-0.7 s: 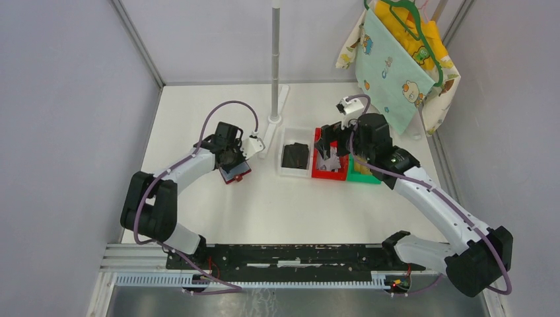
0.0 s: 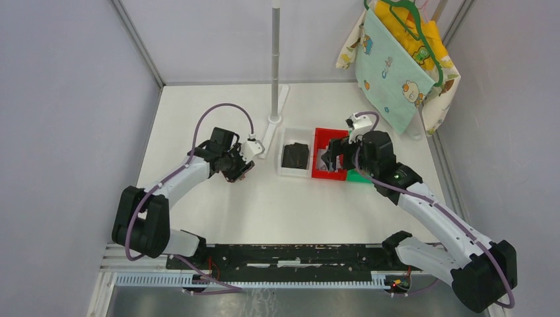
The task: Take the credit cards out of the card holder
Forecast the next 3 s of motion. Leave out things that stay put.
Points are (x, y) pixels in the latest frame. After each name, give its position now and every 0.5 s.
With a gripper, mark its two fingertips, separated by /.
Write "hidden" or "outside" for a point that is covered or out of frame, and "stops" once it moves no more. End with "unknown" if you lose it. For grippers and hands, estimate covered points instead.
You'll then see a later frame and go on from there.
robot's left gripper: (237, 167)/(242, 176) (233, 168)/(236, 171) (234, 158)/(240, 163) (178, 142)/(197, 143) (194, 150)/(212, 149) (200, 150)/(220, 151) (198, 152)/(219, 152)
robot's right gripper: (323, 156)/(346, 149) (342, 155)/(367, 153) (361, 152)/(387, 157) (401, 169)/(427, 182) (399, 163)/(424, 174) (385, 148)/(413, 154) (383, 152)/(410, 155)

